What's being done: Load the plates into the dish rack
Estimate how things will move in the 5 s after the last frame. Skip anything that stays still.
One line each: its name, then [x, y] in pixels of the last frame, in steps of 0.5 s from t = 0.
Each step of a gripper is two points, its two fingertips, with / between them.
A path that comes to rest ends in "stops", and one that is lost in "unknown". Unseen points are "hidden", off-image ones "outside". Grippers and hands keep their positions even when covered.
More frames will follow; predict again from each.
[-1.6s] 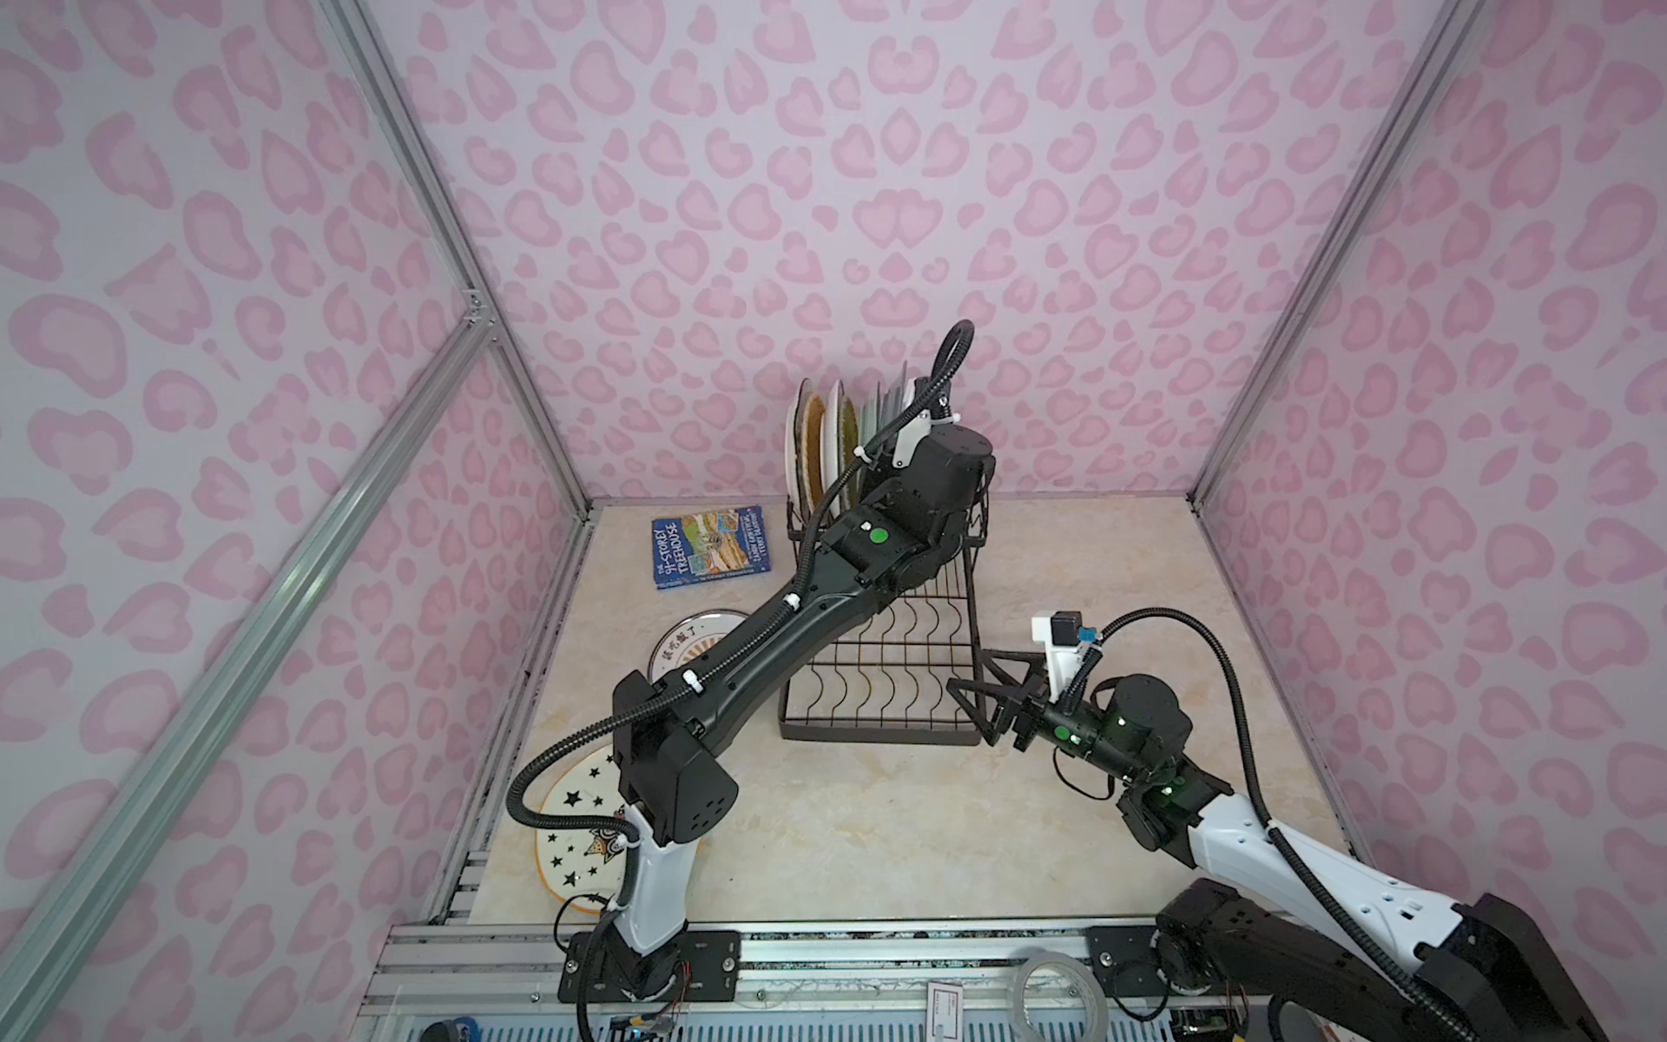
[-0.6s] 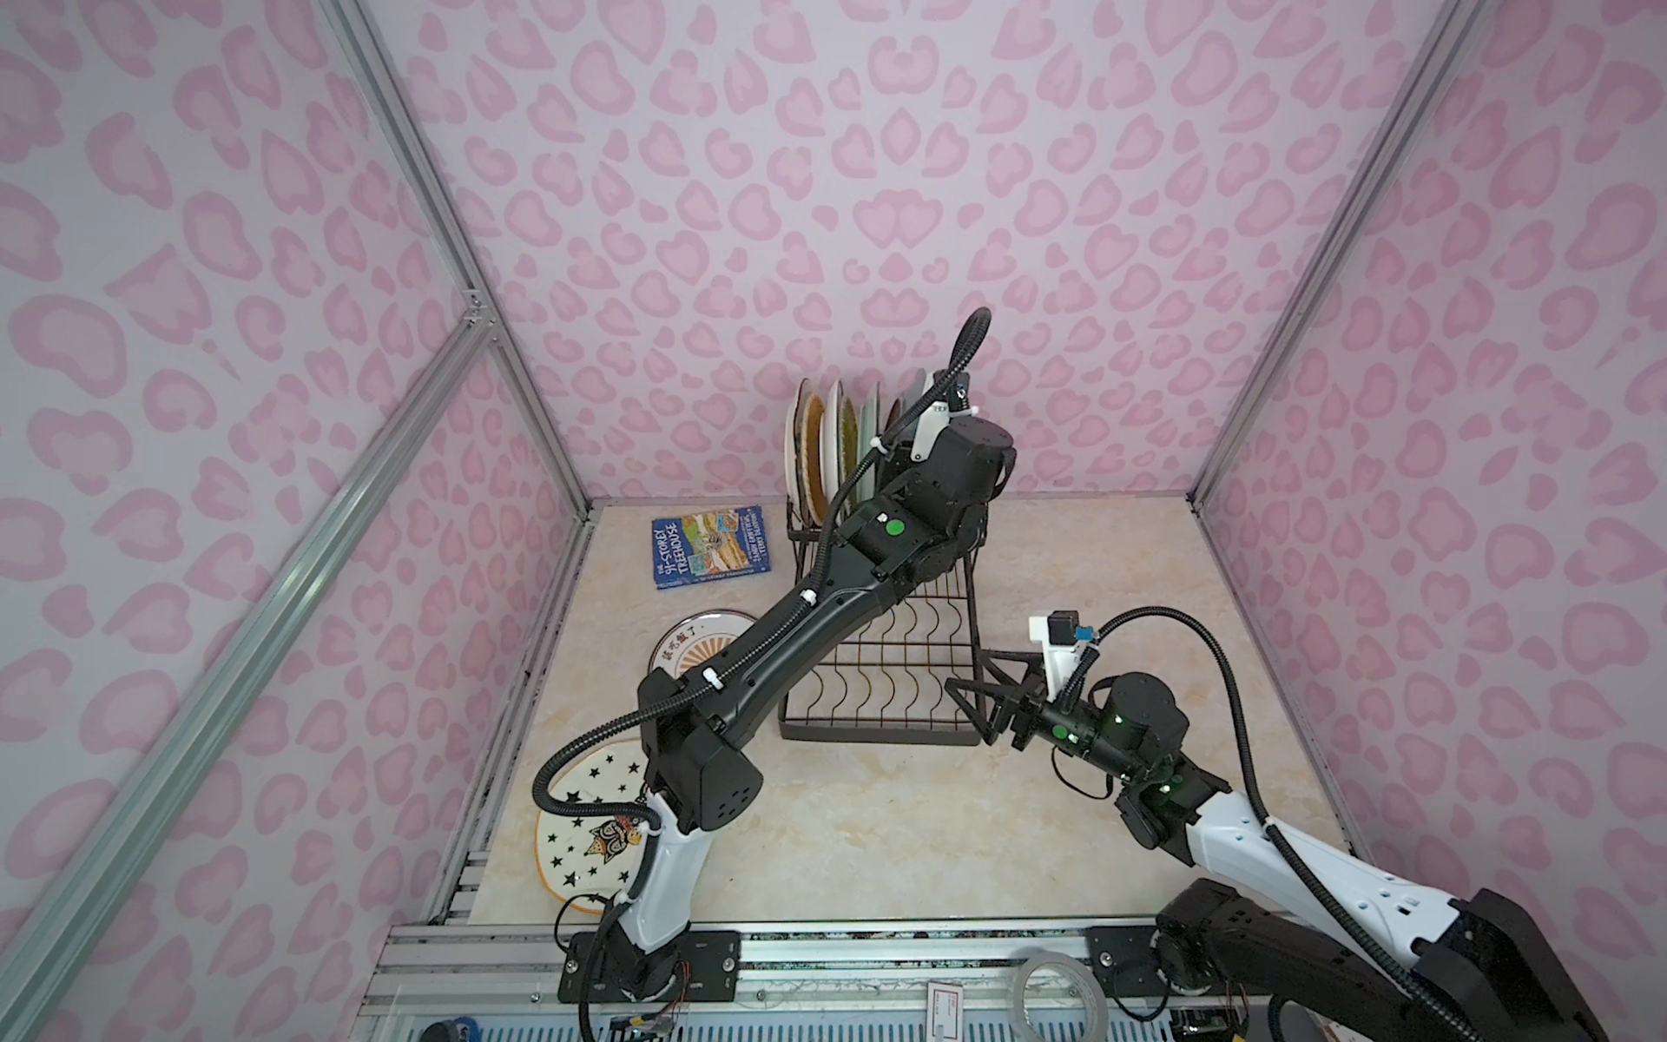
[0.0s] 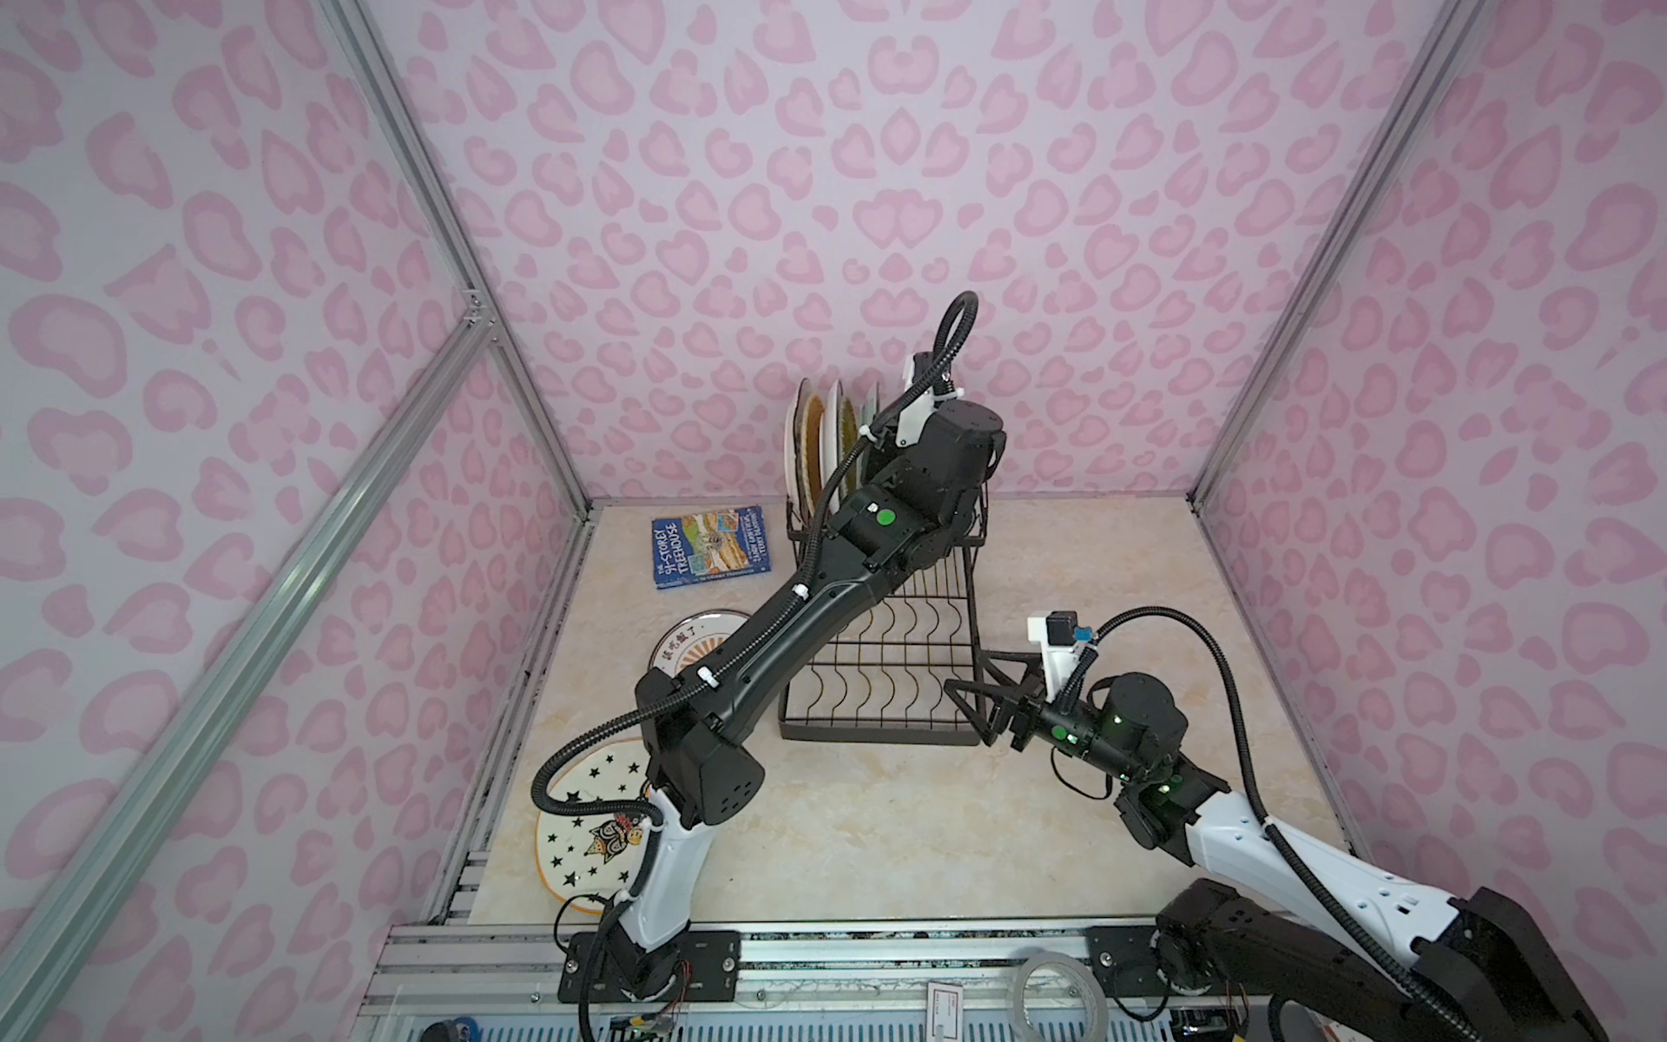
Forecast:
robot's left gripper: [878, 418]/[904, 419] [915, 405]/[946, 408] [978, 449]/[1002, 454] [943, 443]/[965, 445] [914, 433]/[936, 433] [924, 426]/[946, 427] [903, 435]/[937, 439] [756, 648]/[823, 649] [769, 745]/[832, 730] [790, 740]/[845, 714] [807, 730]/[862, 705]
robot's right gripper: [946, 684]/[976, 657] [941, 685]/[972, 659] [939, 687]/[970, 661] [938, 687]/[970, 660] [937, 687]/[969, 661] [935, 688]/[967, 661] [934, 681]/[970, 658] [963, 674]/[1012, 671] [962, 663]/[994, 664] [973, 666]/[983, 667] [998, 665]/[1000, 665]

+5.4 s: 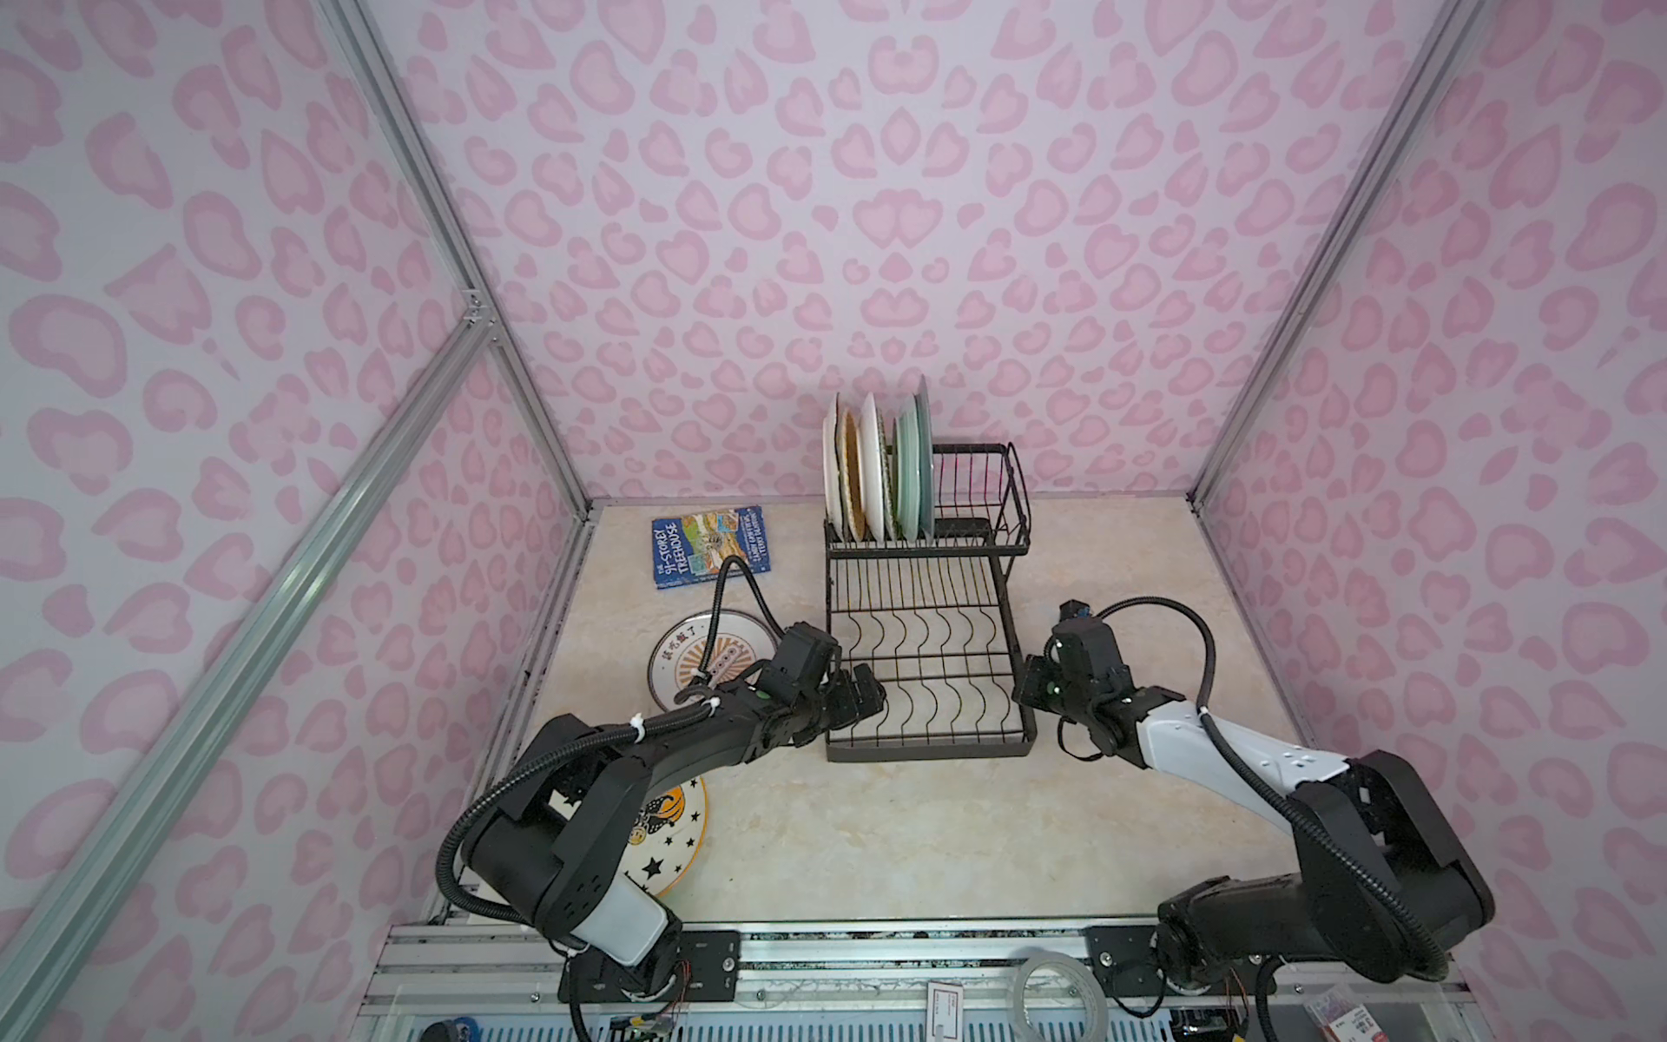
black wire dish rack: [927, 610] [956, 615] stops
grey-green plate: [925, 461] [961, 464] [977, 461] stops
white plate with orange sunburst: [714, 664] [714, 664] [714, 664] [714, 664] [714, 664] [714, 664] [721, 659] [734, 648] [734, 629] [746, 626] [781, 649]
robot's left gripper: [832, 718]/[886, 694] [858, 701]/[912, 678] [838, 666]/[892, 641] [697, 673]/[751, 634] [647, 708]/[684, 664] [643, 701]/[674, 664] [669, 691]/[688, 666] [690, 680]/[695, 671] [687, 652]/[689, 649] [690, 655]/[693, 651] [726, 670]/[730, 666]
robot's right gripper: [1023, 674]/[1025, 675] [1050, 684]/[1053, 685] [1056, 685]/[1067, 692] [1039, 663]/[1088, 684] [985, 678]/[1034, 674] [971, 696]/[1015, 683] [972, 697]/[1013, 682] [975, 694]/[1015, 679] [980, 693]/[1020, 677] [958, 702]/[1006, 670] [893, 729]/[934, 670]

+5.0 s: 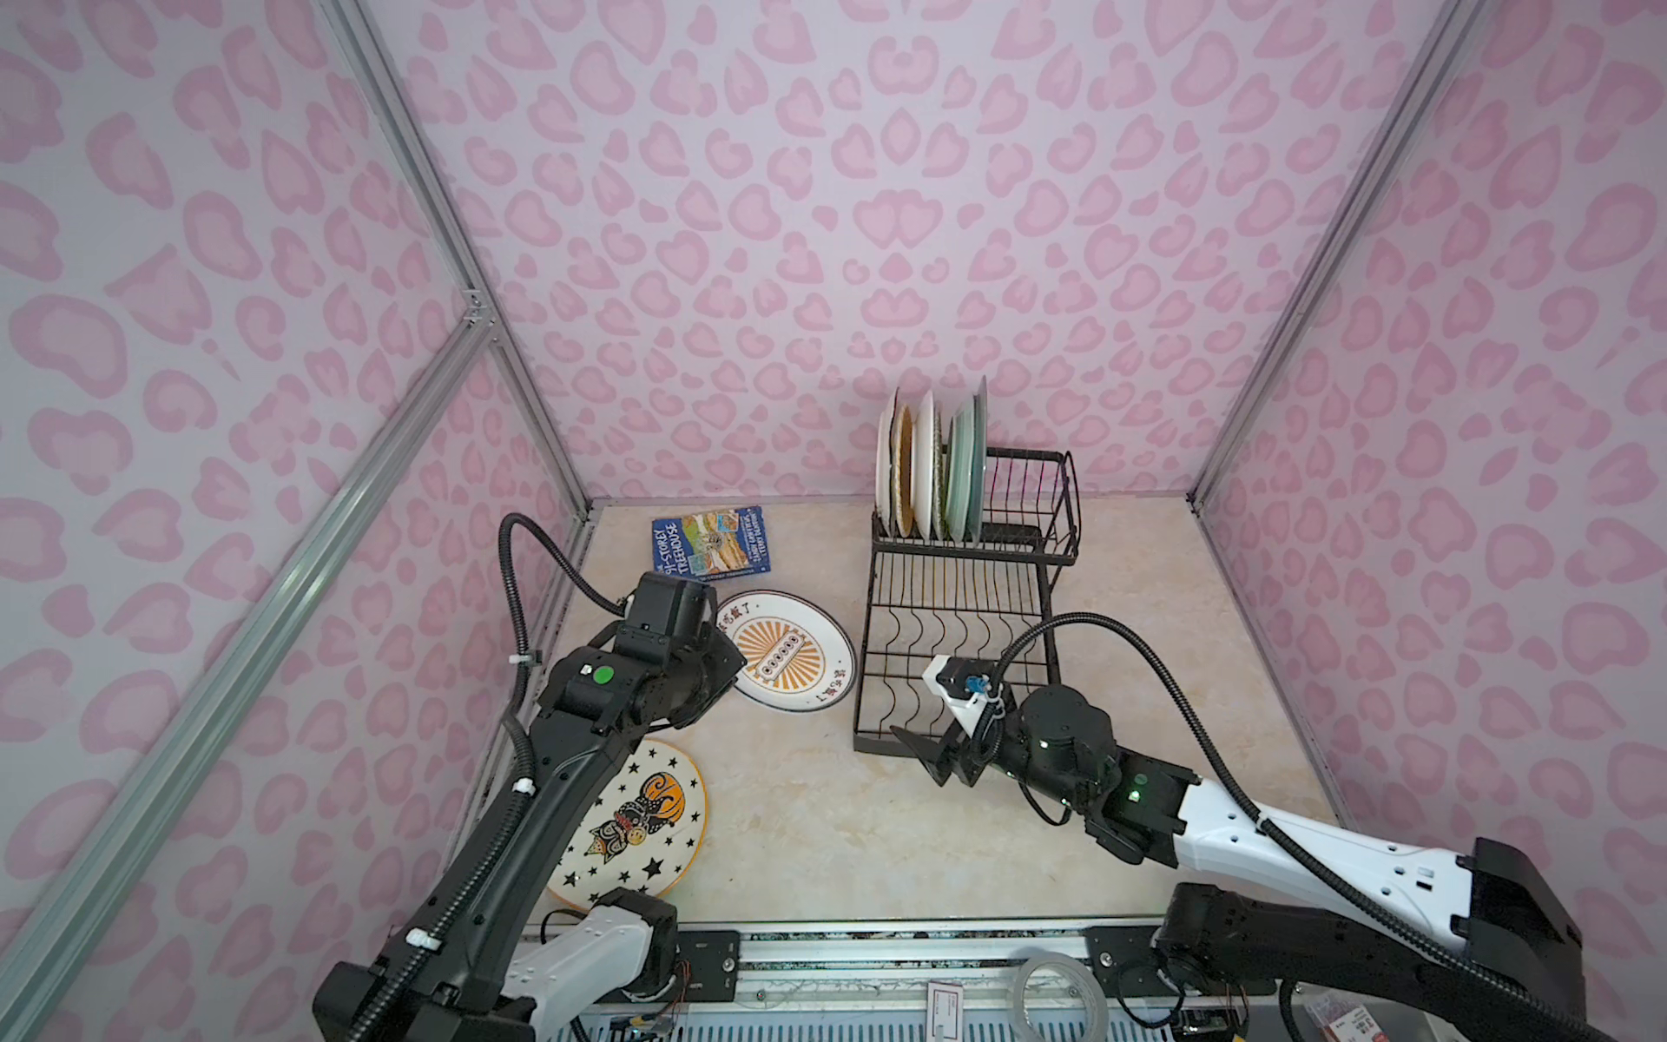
white plate with orange sunburst: [781, 649] [805, 644] [812, 643] [810, 649] [836, 642] [874, 592] [914, 530] [1038, 437] [1067, 408] [1031, 430] [1018, 448]
robot's left gripper: [726, 670]/[730, 666] [755, 658]/[759, 655] [760, 659]/[764, 655] [766, 658]/[770, 655] [732, 669]/[794, 620] [694, 633]/[762, 619] [720, 642]/[791, 666] [732, 646]/[800, 672] stops
robot's right gripper: [893, 729]/[934, 670] [831, 754]/[852, 696] [824, 712]/[841, 680] [829, 703]/[833, 694] [846, 697]/[848, 693] [874, 680]/[877, 676] [899, 606]/[903, 602] [1046, 430]/[1051, 430] [1064, 412]/[1067, 413] [1012, 441]/[1015, 442] [1000, 464]/[1003, 464]

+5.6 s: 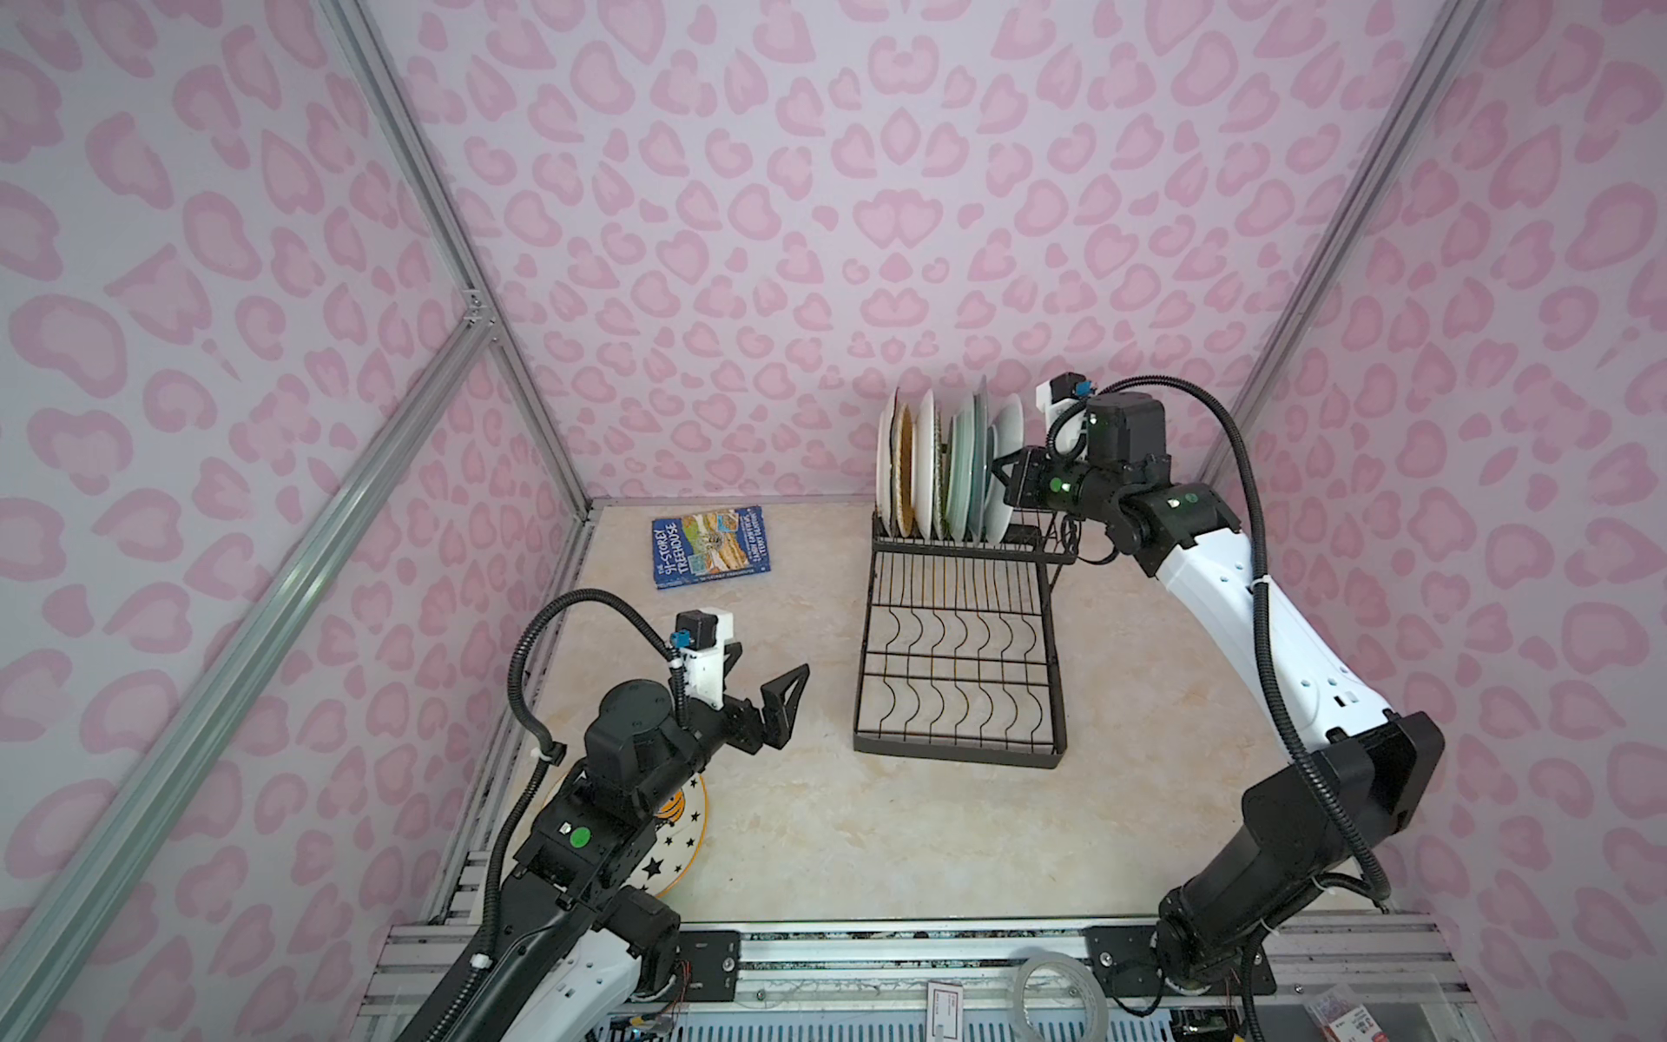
robot's left gripper: [743, 647]/[807, 669] [743, 647]/[806, 669] [744, 648]/[808, 670] [743, 648]/[807, 670] [743, 648]/[806, 670] [743, 648]/[807, 671] [742, 648]/[806, 670] [739, 651]/[804, 672] [695, 692]/[763, 678] [646, 789]/[702, 739] [626, 839]/[666, 772]
robot's right gripper: [997, 466]/[1000, 467] [992, 463]/[998, 464] [982, 470]/[997, 471] [981, 465]/[1001, 466] [982, 460]/[1003, 463] [988, 455]/[1009, 457] [994, 453]/[1018, 455] [1016, 473]/[1048, 476] [1014, 534]/[1053, 535] [963, 610]/[1003, 601] [938, 656]/[979, 643]

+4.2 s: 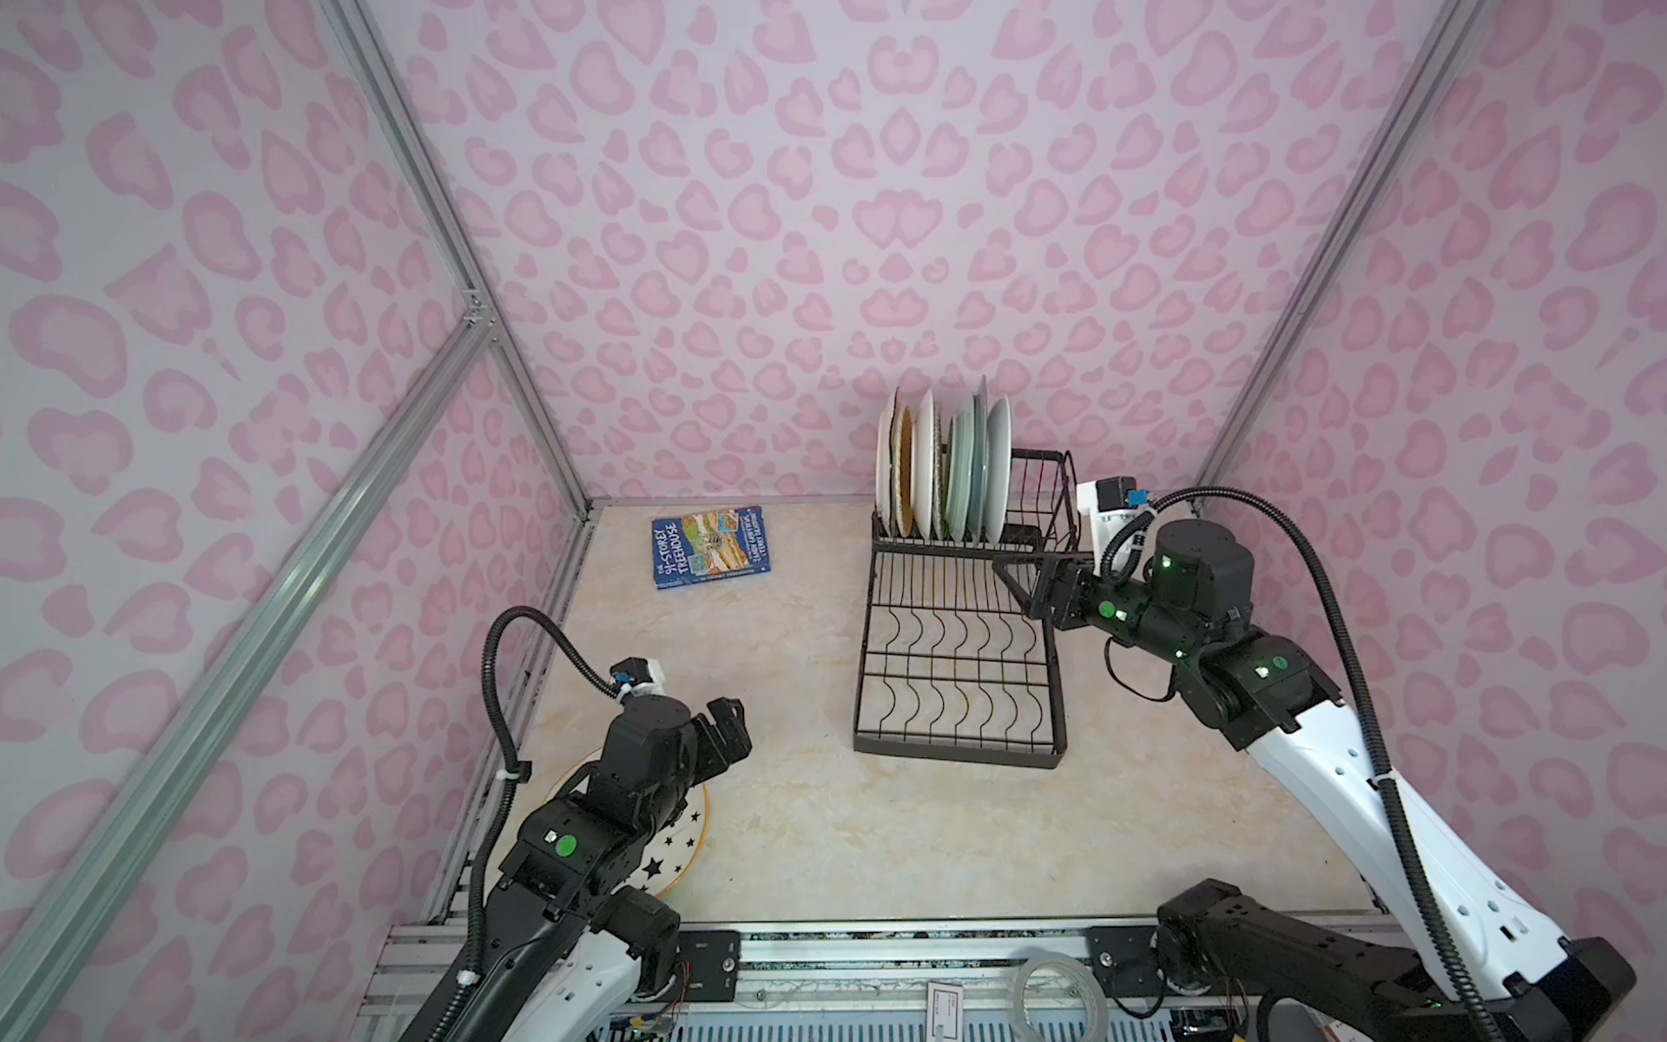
orange-rimmed plate with black stars: [622, 823] [623, 822] [624, 821] [628, 818] [642, 806] [656, 795] [681, 770] [695, 755] [695, 755] [697, 754] [713, 726]
robot's left gripper: [676, 735]/[740, 705] [628, 816]/[678, 756] [634, 830]/[672, 765] [648, 802]/[685, 742] [660, 780]/[695, 723] [695, 755]/[732, 704] [748, 713]/[786, 666] [672, 714]/[714, 662] [620, 822]/[652, 753] [656, 825]/[679, 772] [688, 790]/[706, 746]
robot's right gripper: [995, 561]/[1036, 559] [954, 634]/[994, 624] [920, 675]/[961, 656] [912, 694]/[954, 673] [908, 700]/[950, 678] [908, 698]/[950, 676] [915, 694]/[957, 671] [915, 698]/[961, 673] [866, 746]/[911, 708] [847, 759]/[891, 718] [845, 763]/[889, 723]

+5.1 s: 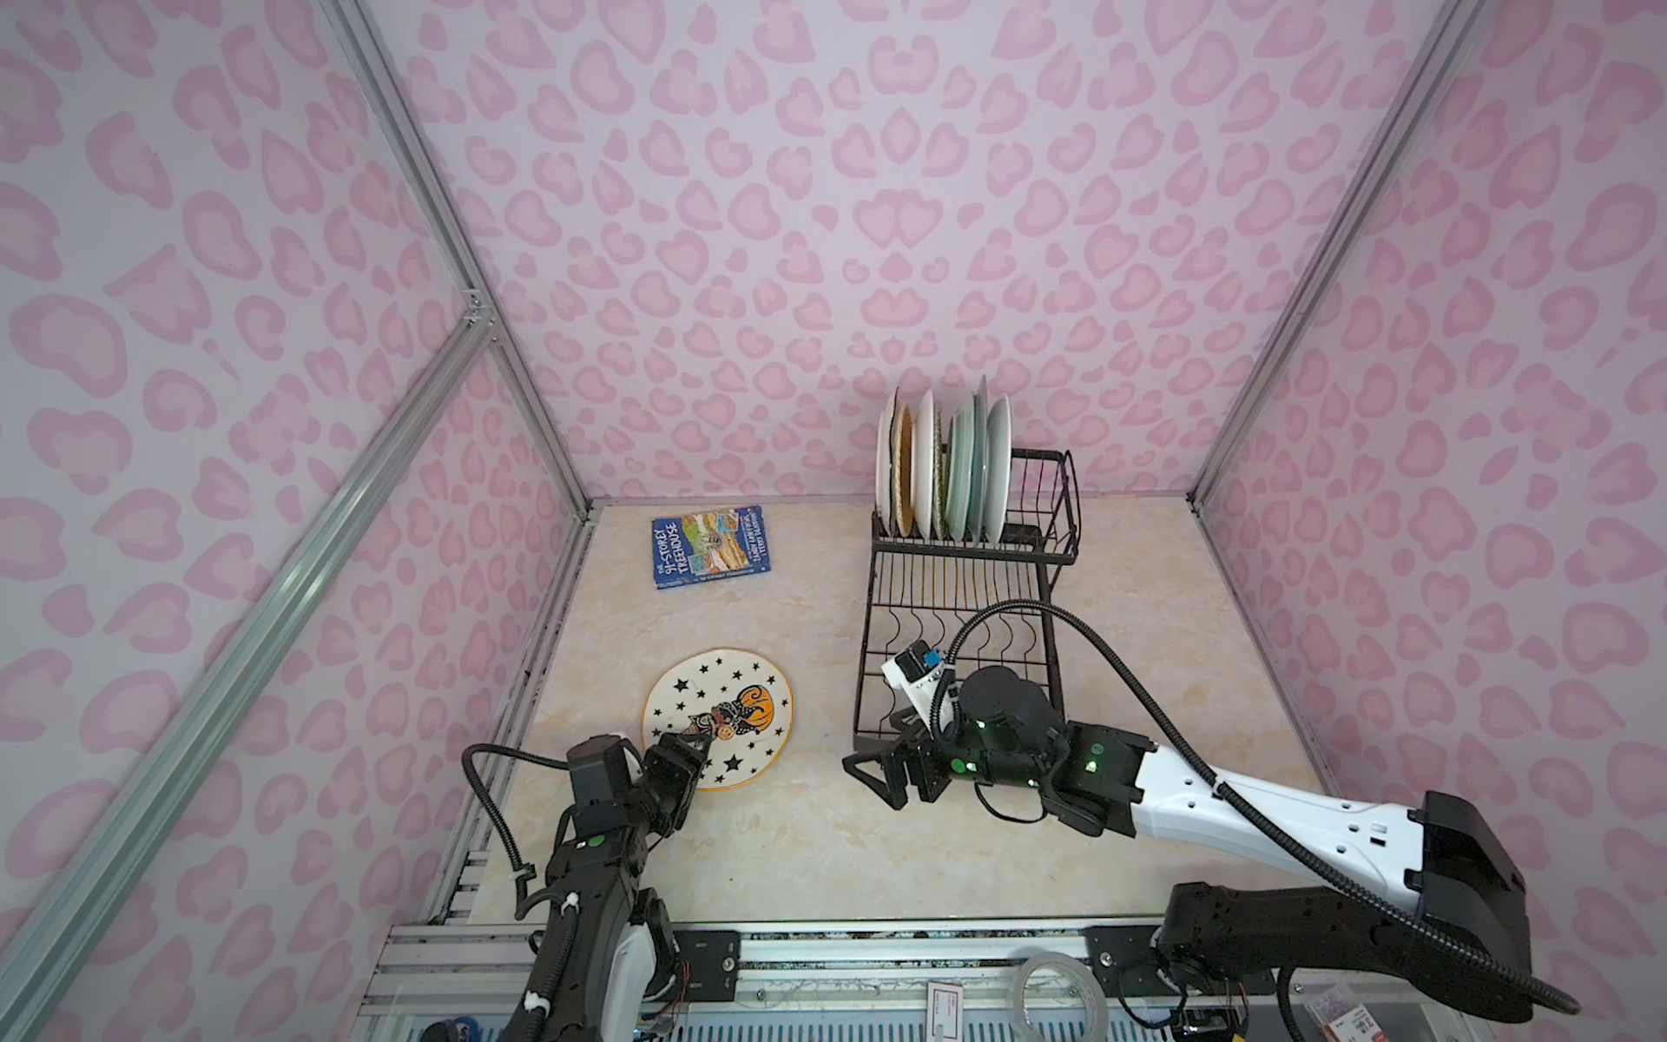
orange-rimmed plate with black stars: [716, 719] [732, 693] [742, 676] [749, 661] [743, 656] [732, 656] [730, 668] [753, 683] stops
robot's left gripper: [694, 783]/[710, 741] [712, 751]/[719, 721] [723, 730]/[727, 705] [737, 710]/[738, 696] [732, 703]/[732, 699] [712, 687]/[713, 682] [706, 710]/[707, 705] [727, 723]/[731, 717] [743, 722]/[747, 717] [745, 716]/[749, 710] [740, 726]/[771, 681]
robot's right gripper: [845, 764]/[889, 724] [845, 768]/[889, 729] [849, 766]/[893, 728] [854, 763]/[898, 725] [864, 762]/[909, 723] [884, 748]/[933, 703] [863, 766]/[903, 694] [828, 773]/[848, 697] [796, 778]/[804, 720] [791, 729]/[793, 721] [797, 730]/[799, 723]

